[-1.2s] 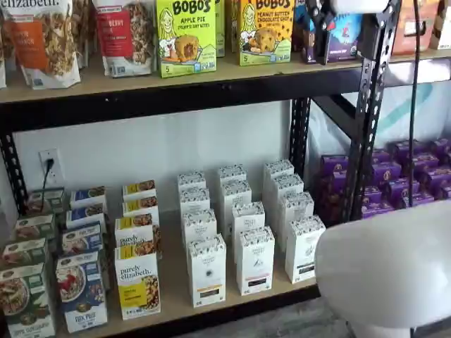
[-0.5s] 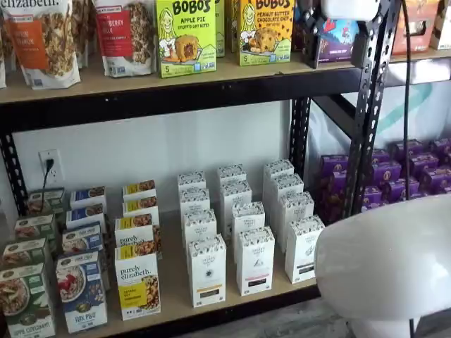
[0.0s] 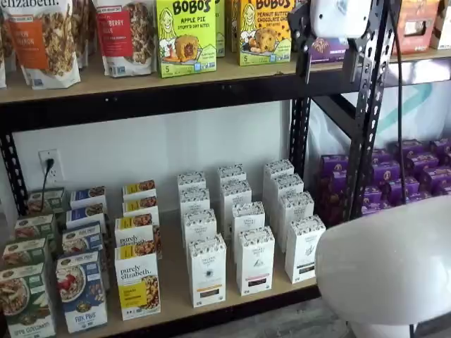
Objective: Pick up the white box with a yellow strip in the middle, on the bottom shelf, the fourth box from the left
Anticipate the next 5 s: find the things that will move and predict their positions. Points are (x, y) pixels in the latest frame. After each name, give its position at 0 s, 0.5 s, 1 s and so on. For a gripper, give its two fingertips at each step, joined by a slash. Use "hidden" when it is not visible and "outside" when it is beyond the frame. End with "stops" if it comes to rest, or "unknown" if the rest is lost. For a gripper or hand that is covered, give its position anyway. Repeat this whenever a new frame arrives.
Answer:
gripper: (303, 78)/(345, 77) (295, 99)/(336, 95) (281, 121)/(321, 117) (266, 147)/(304, 142) (257, 169)/(294, 163) (245, 185)/(280, 180) (231, 204)/(265, 198) (222, 222)/(254, 216) (214, 231)/(245, 225) (212, 233)/(242, 227) (215, 235)/(243, 229)

